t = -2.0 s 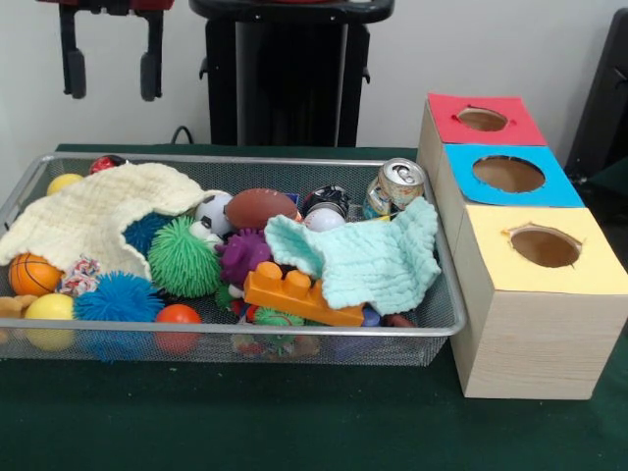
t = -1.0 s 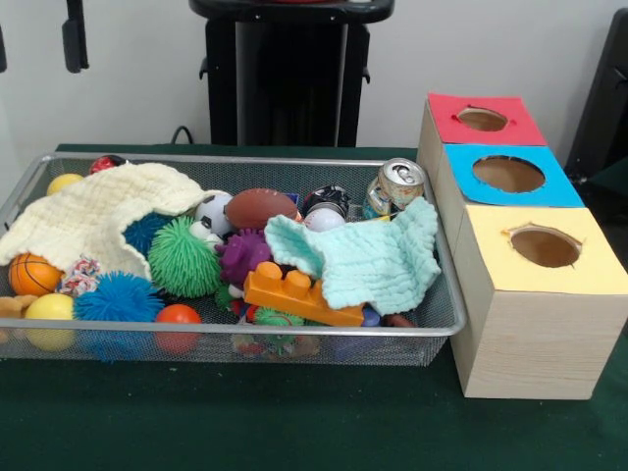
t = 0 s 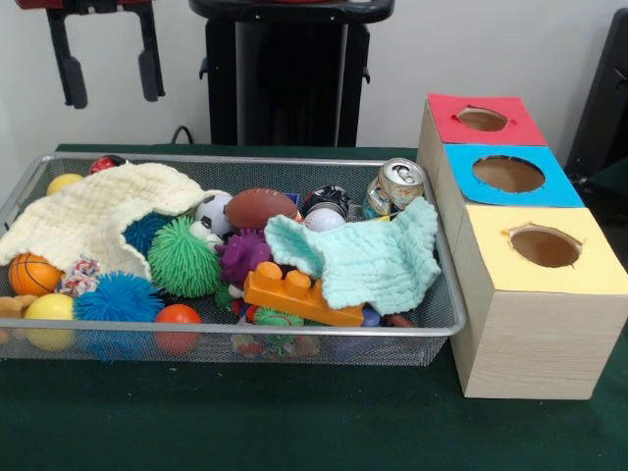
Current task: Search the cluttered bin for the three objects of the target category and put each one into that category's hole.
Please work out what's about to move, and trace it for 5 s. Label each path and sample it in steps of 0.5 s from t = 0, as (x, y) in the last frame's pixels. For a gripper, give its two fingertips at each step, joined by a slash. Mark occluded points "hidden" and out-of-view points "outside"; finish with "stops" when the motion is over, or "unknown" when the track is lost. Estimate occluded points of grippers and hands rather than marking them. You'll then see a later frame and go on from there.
gripper: (141, 105)/(85, 111) (149, 141)/(95, 148) (191, 155)/(143, 166) (254, 148)/(211, 164) (288, 162)/(248, 179) (309, 194)/(270, 210) (317, 210)/(282, 227) (317, 222)/(284, 239) (317, 231)/(287, 248) (311, 237)/(294, 246) (303, 242)/(303, 242)

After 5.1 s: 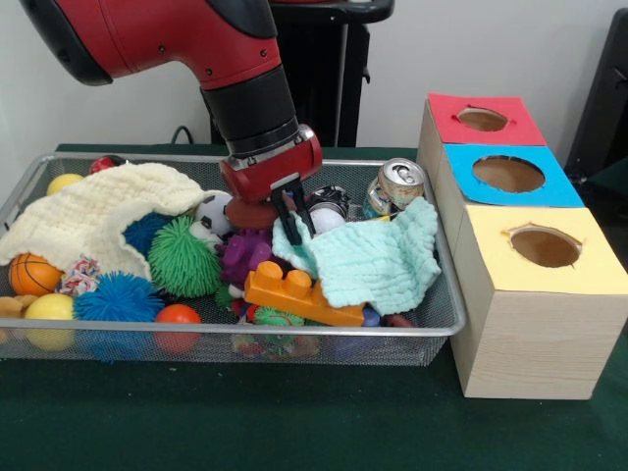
light blue cloth: (363, 257) (351, 247) (295, 220) (269, 203) (250, 189) (238, 182) (234, 187) (233, 188) (229, 191) (245, 208) (245, 208)
gripper: (303, 242)/(303, 242) (285, 206)/(285, 206) (230, 152)/(230, 152) (215, 125)/(215, 125) (193, 97)/(193, 97) (174, 104)/(174, 104) (171, 116)/(171, 116) (165, 119)/(165, 119) (157, 126)/(155, 127) (179, 125)/(147, 140) (165, 126)/(133, 140)

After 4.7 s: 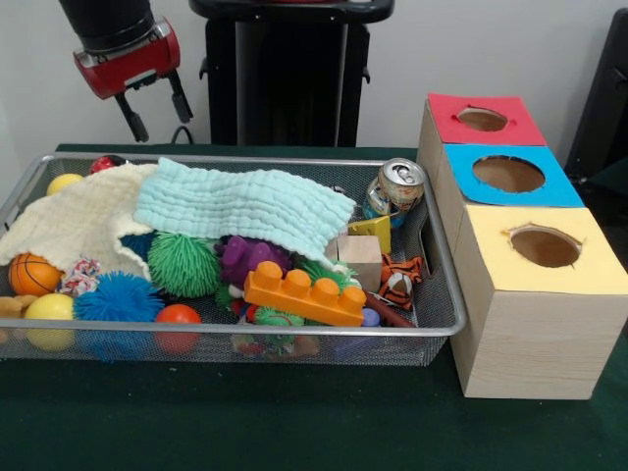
gripper: (179, 125)/(147, 140) (150, 130)/(117, 143) (98, 163)/(59, 174) (81, 202)/(42, 215) (101, 227)/(65, 243) (114, 243)/(79, 259) (115, 239)/(82, 255) (113, 220)/(80, 236) (112, 220)/(96, 228) (98, 235)/(98, 235) (95, 240)/(95, 240)

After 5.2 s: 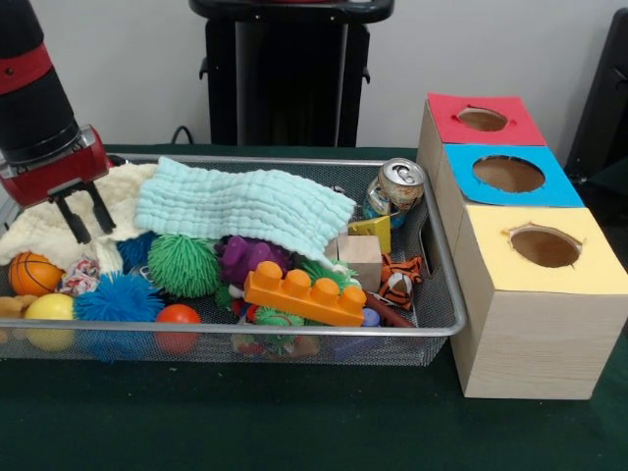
cream cloth: (97, 216) (97, 216) (97, 216) (98, 217) (98, 217) (98, 217) (88, 214) (83, 190) (135, 172) (163, 137) (196, 131)
gripper: (100, 238)/(90, 243) (112, 232)/(78, 248) (114, 233)/(80, 250) (123, 237)/(90, 254) (108, 246)/(108, 246) (107, 247)/(107, 247) (96, 229)/(96, 229) (73, 149)/(73, 149) (105, 67)/(105, 67) (139, 13)/(139, 13) (195, 12)/(195, 12)

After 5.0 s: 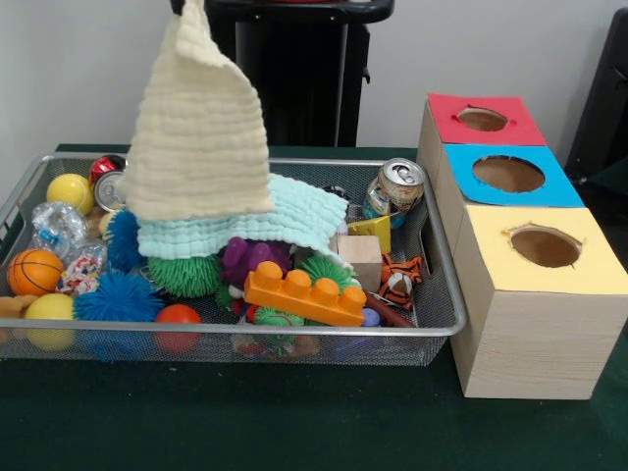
cream cloth: (196, 131) (238, 152) (248, 176) (243, 188) (245, 192) (240, 195) stops
gripper: (193, 11)/(193, 11) (258, 40)/(258, 40) (286, 87)/(286, 87) (271, 122)/(260, 126) (273, 124)/(245, 137) (268, 124)/(240, 137) (206, 125)/(172, 136) (143, 125)/(103, 133) (110, 146)/(67, 154) (79, 185)/(34, 194) (45, 211)/outside

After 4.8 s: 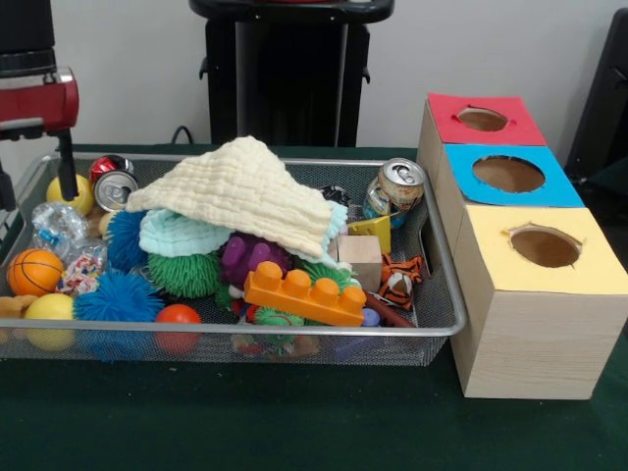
gripper: (57, 202)/(11, 210) (43, 219)/outside (65, 225)/(21, 235) (69, 229)/(28, 240) (59, 230)/(20, 240) (64, 225)/(26, 236) (62, 218)/(25, 229) (65, 219)/(29, 230) (68, 219)/(33, 230) (66, 219)/(32, 230) (61, 224)/(27, 234)

